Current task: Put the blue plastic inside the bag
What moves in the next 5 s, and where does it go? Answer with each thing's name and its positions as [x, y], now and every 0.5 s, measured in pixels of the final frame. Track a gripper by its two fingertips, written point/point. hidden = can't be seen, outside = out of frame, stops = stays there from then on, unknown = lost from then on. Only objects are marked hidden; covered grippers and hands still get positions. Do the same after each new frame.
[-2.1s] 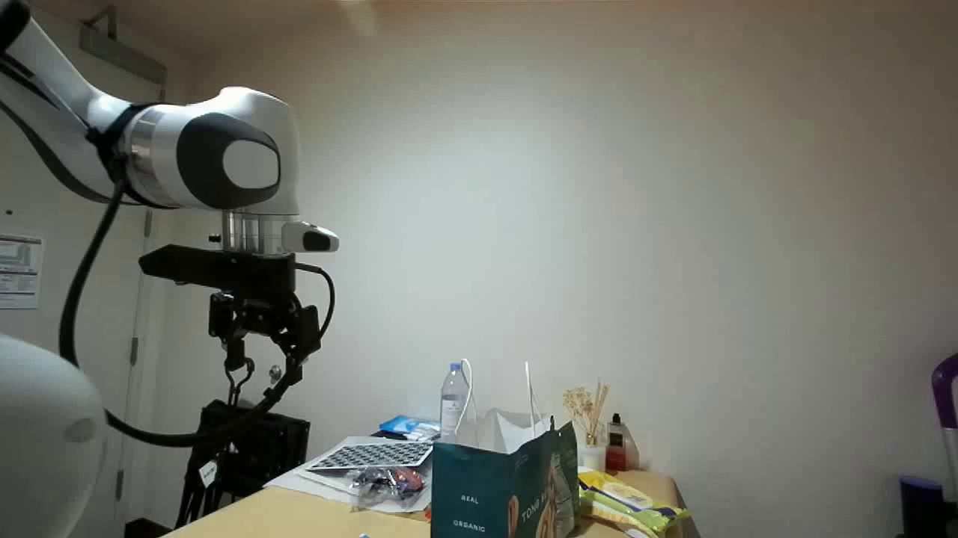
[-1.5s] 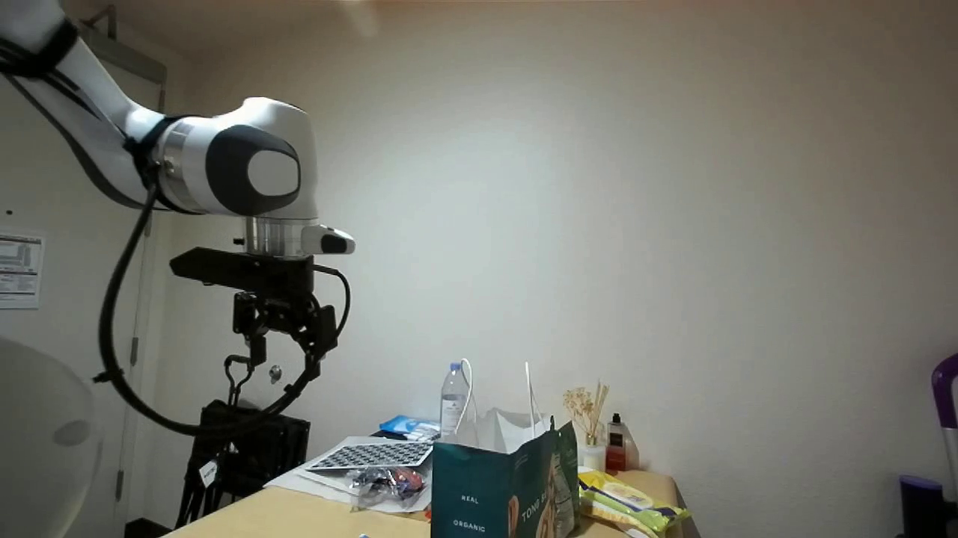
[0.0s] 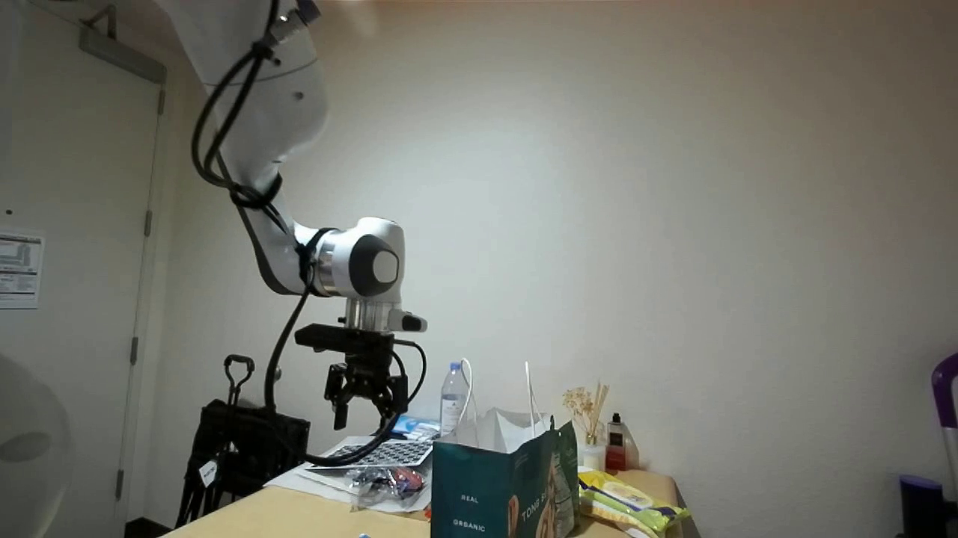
gripper: [383, 442]/[342, 431] [387, 475]/[346, 464] [393, 488]/[352, 479] [414, 524]/[372, 522] [400, 526]/[363, 520] outside/[331, 537] outside outside/[378, 531] outside outside outside

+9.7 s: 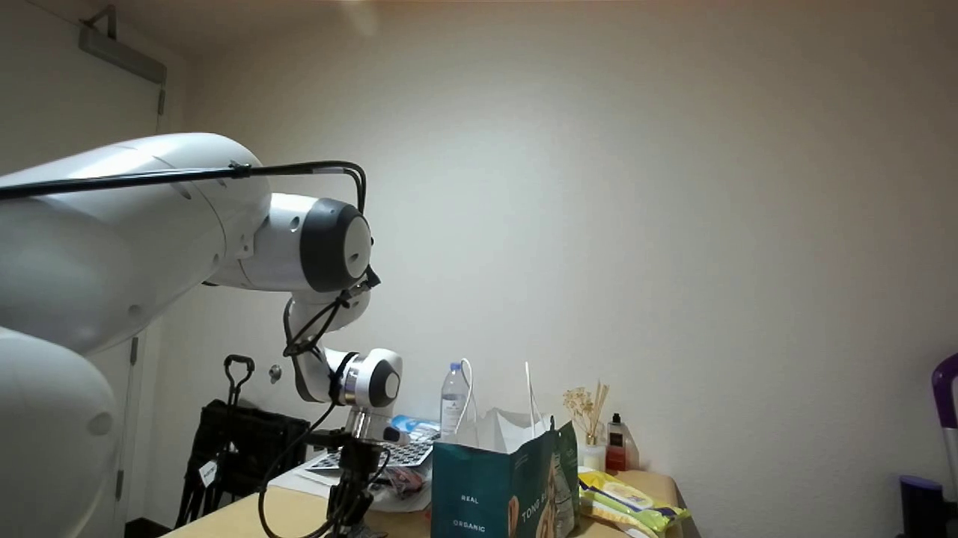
blue plastic packet: [356, 532] [352, 532] [334, 526] [331, 522] [329, 520] [329, 520] [329, 520] [331, 520] [335, 513] [351, 483] [365, 462]
gripper: outside outside [335, 531]/[317, 523] [331, 510]/[313, 500] [344, 505]/[326, 494] [352, 522]/[339, 512] [353, 520]/[349, 517] [358, 514]/[357, 513] [359, 504]/[359, 504] [378, 468]/[378, 468] [387, 453]/[387, 452]

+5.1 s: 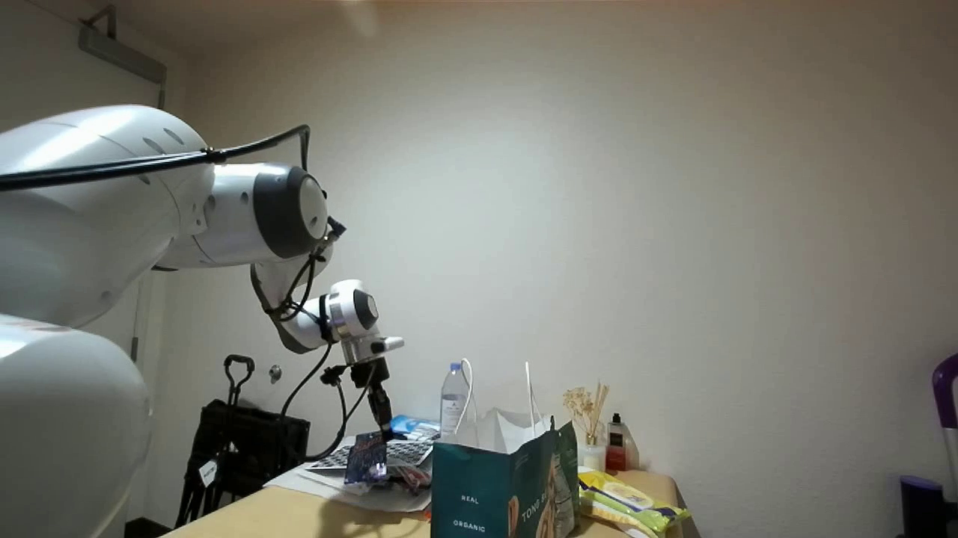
blue plastic packet: [367, 459] [381, 426] [396, 394] [409, 361] [411, 346] [423, 340] [454, 330] [484, 320] hidden hidden hidden
gripper: [390, 442]/[389, 442] [398, 371]/[398, 371] [399, 373]/[399, 373] [424, 331]/[425, 330] [427, 316]/[428, 316] [437, 307]/[438, 307] [465, 279]/[466, 278] [496, 286]/[497, 285] [502, 293]/[505, 291] [488, 304]/[509, 295] [468, 305]/[501, 290]

